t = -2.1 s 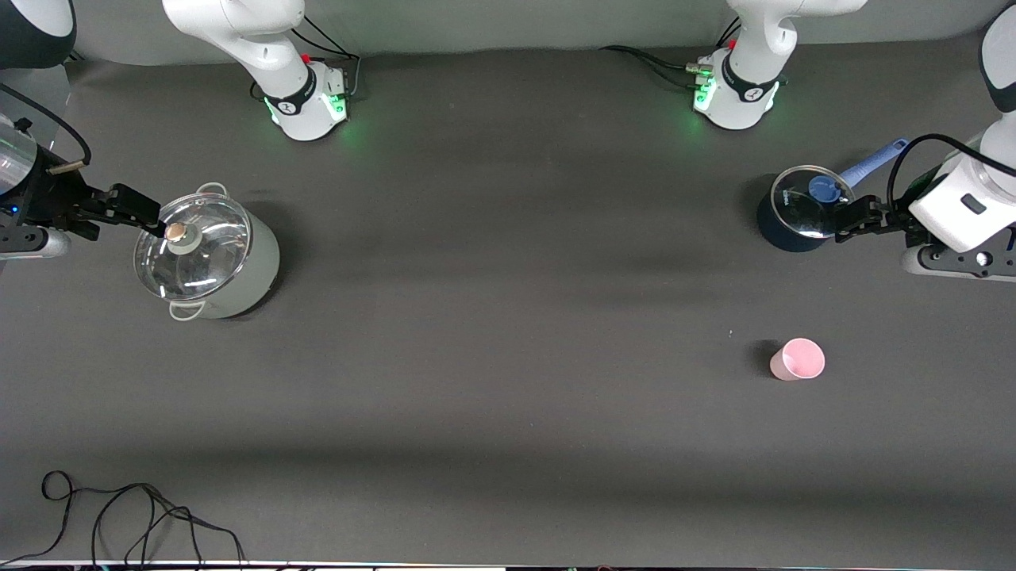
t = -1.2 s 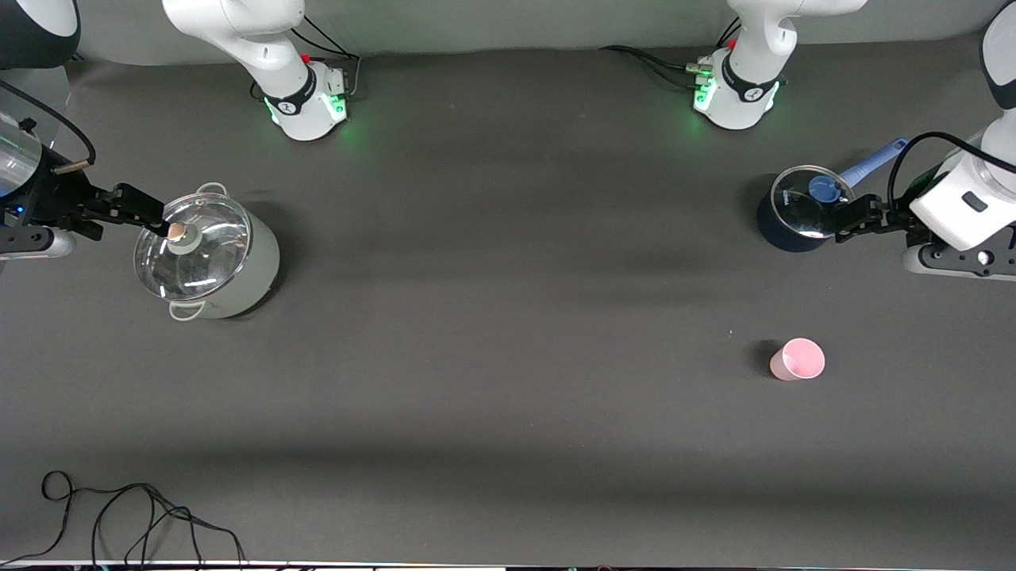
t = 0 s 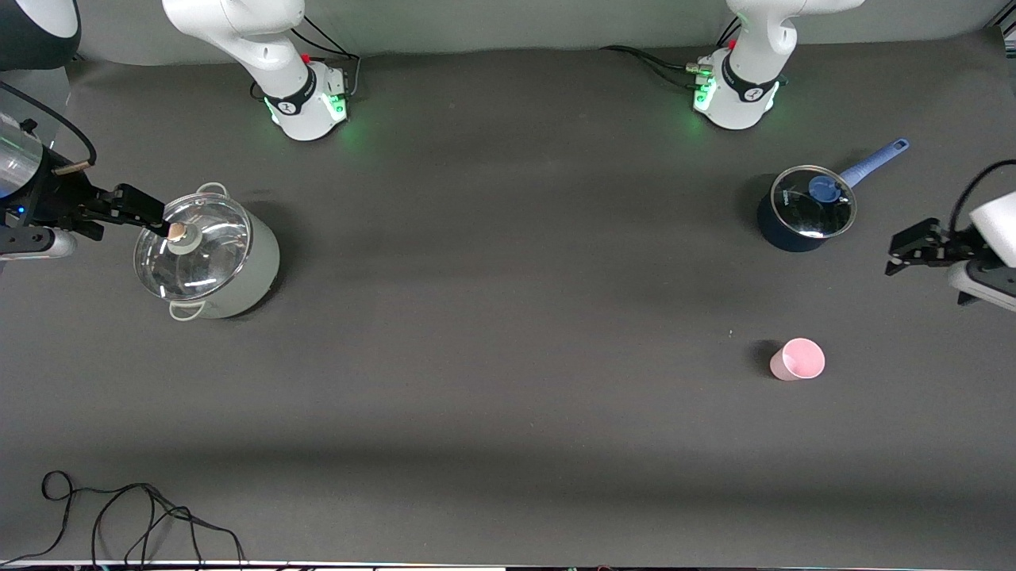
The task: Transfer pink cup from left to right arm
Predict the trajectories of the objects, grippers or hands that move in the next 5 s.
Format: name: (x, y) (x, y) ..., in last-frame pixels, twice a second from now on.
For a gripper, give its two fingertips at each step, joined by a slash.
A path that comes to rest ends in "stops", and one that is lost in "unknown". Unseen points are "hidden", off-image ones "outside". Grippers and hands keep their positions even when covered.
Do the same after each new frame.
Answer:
pink cup: (797, 360) (797, 360) (797, 360) (797, 360) (797, 360) (797, 360) (774, 371) (750, 383) (719, 386) (638, 327) (558, 268)
robot's left gripper: (887, 271)/(954, 298) (915, 292)/(955, 337) (878, 316)/(899, 362) (831, 321)/(853, 362) (801, 331)/(827, 368) (779, 343)/(805, 380) (769, 353)/(790, 382) (759, 371)/(778, 397) (688, 384)/(711, 413) (586, 316)/(612, 346) (523, 257)/(549, 289)
robot's right gripper: (103, 234)/(164, 231) (105, 234)/(166, 231) (106, 234)/(167, 231) (105, 234)/(166, 231) (105, 234)/(166, 231) (106, 233)/(166, 230) (106, 233)/(166, 230) (106, 233)/(166, 230) (105, 233)/(166, 230) (107, 227)/(166, 227) (188, 176)/(231, 203)

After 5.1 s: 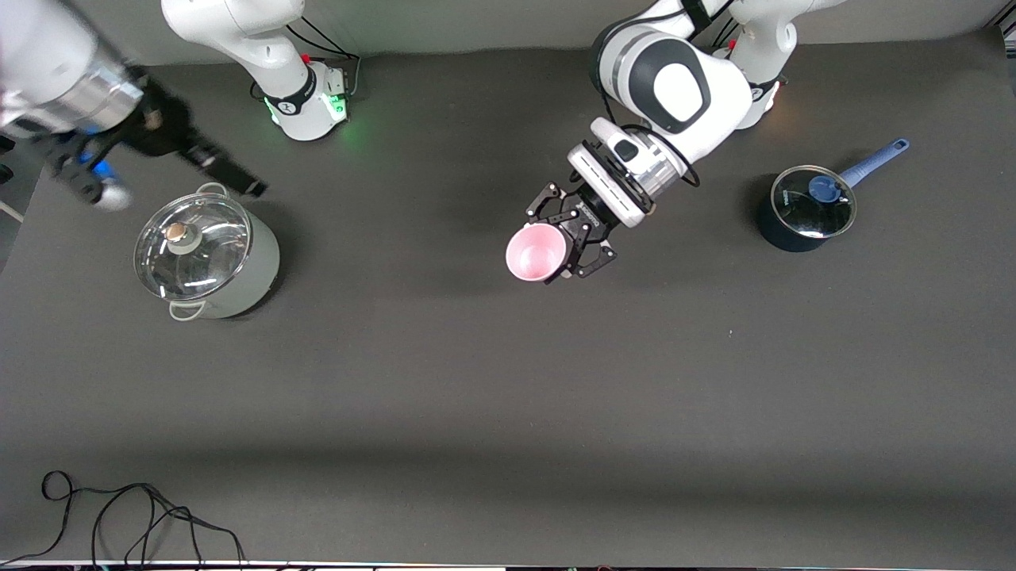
pink cup: (537, 252) (535, 251) (536, 252) (537, 252) (537, 252) (537, 251) (537, 251) (532, 248) (526, 244) (520, 245) (450, 254)
robot's left gripper: (517, 251)/(543, 282) (516, 249)/(542, 280) (517, 250)/(544, 281) (518, 251)/(544, 281) (517, 250)/(544, 281) (518, 249)/(544, 280) (517, 249)/(544, 280) (516, 248)/(542, 278) (508, 240)/(534, 271) (512, 239)/(548, 280) (545, 268)/(587, 308)
robot's right gripper: (226, 157)/(264, 189) (359, 132)/(381, 180) (452, 163)/(472, 212) (466, 191)/(497, 233) (483, 208)/(522, 241) (496, 223)/(534, 256) (490, 212)/(528, 246) (492, 212)/(524, 241) (511, 230)/(516, 234) (508, 233)/(510, 235) (466, 251)/(469, 253)

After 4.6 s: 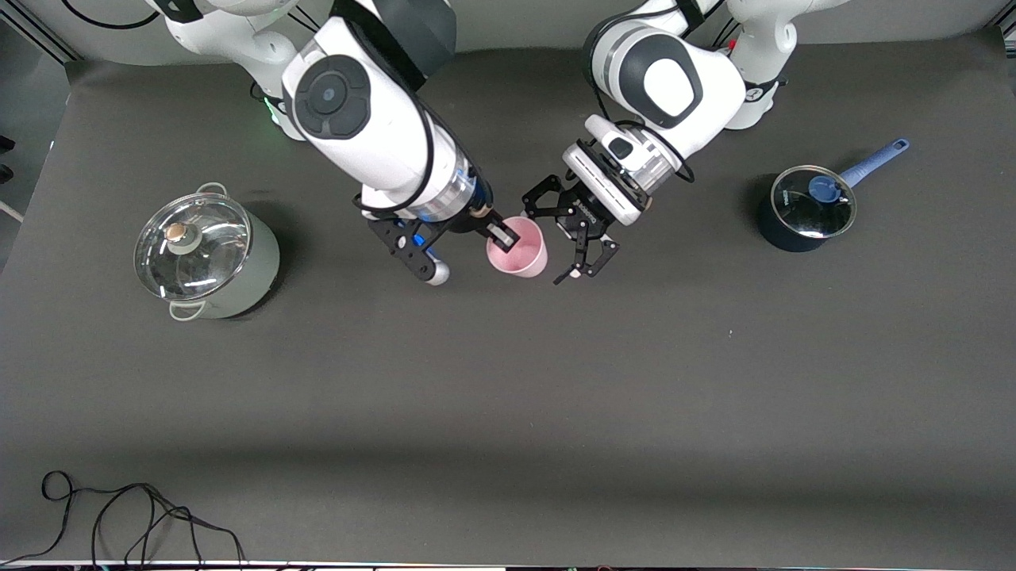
pink cup: (518, 247) (424, 256) (282, 245) (204, 247) (237, 279) (268, 310) (280, 316) (292, 322) stops
robot's left gripper: (514, 239)/(553, 283) (562, 284)/(605, 322) (606, 322)/(653, 358) (623, 334)/(672, 371) (636, 349)/(685, 392) (649, 346)/(689, 393) (719, 316)/(759, 350) (758, 287)/(808, 297) (797, 269)/(856, 274) (826, 259)/(890, 260) (847, 264)/(911, 262)
robot's right gripper: (505, 236)/(507, 238) (434, 253)/(436, 255) (266, 235)/(269, 236) (160, 250)/(164, 250) (209, 299)/(211, 299) (253, 311)/(255, 311) (279, 322)/(281, 323) (264, 313)/(286, 315) (191, 272)/(239, 274) (102, 228)/(157, 231) (104, 243)/(160, 247)

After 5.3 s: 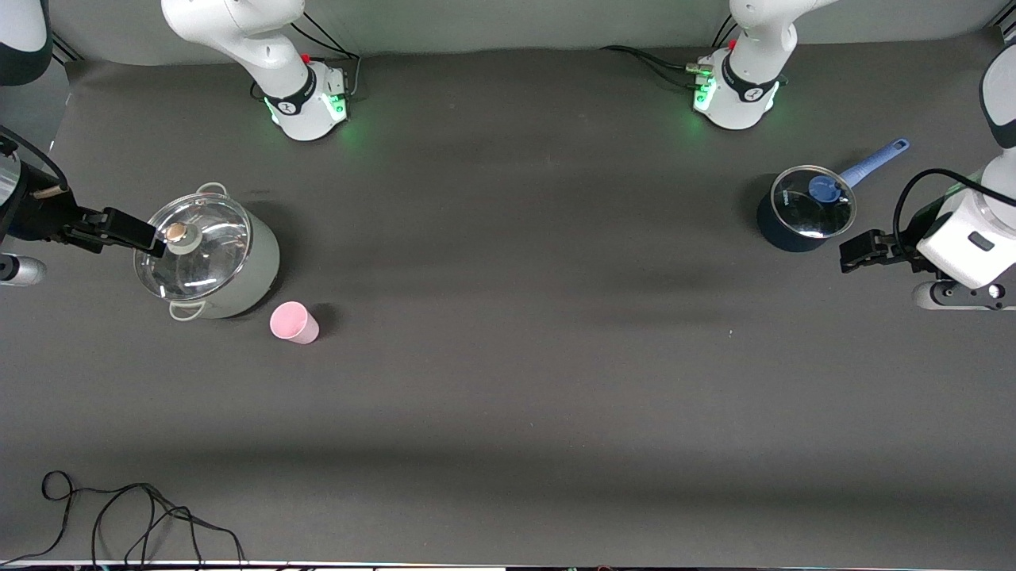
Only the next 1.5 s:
robot's right gripper: (104, 247)/(160, 251) (98, 243)/(154, 248) (76, 218)/(131, 223) (107, 215)/(166, 216)

